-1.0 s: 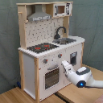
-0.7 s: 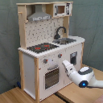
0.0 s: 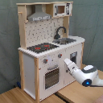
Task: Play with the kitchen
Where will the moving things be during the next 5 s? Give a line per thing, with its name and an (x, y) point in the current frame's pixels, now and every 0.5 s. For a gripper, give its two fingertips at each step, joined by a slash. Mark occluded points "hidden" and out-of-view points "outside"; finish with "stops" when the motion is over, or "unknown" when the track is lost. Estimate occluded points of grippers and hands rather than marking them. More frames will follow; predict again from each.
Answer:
white robot gripper: (65, 62)/(68, 70) (65, 61)/(68, 69) (65, 62)/(69, 67) (63, 63)/(69, 65) (62, 65)/(67, 62) (58, 65)/(65, 62) (55, 66)/(63, 63) (51, 66)/(60, 62) (47, 64)/(56, 61) (44, 62)/(52, 59) (44, 62)/(50, 60)

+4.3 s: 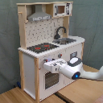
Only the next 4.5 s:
white robot gripper: (45, 62)/(53, 59) (44, 62)/(51, 60) (44, 62)/(49, 60) (43, 61)/(47, 60) (44, 61)/(47, 61) (44, 60)/(47, 62) (44, 60)/(46, 62) (45, 59)/(45, 63) (45, 60)/(46, 64) (46, 60)/(48, 66)

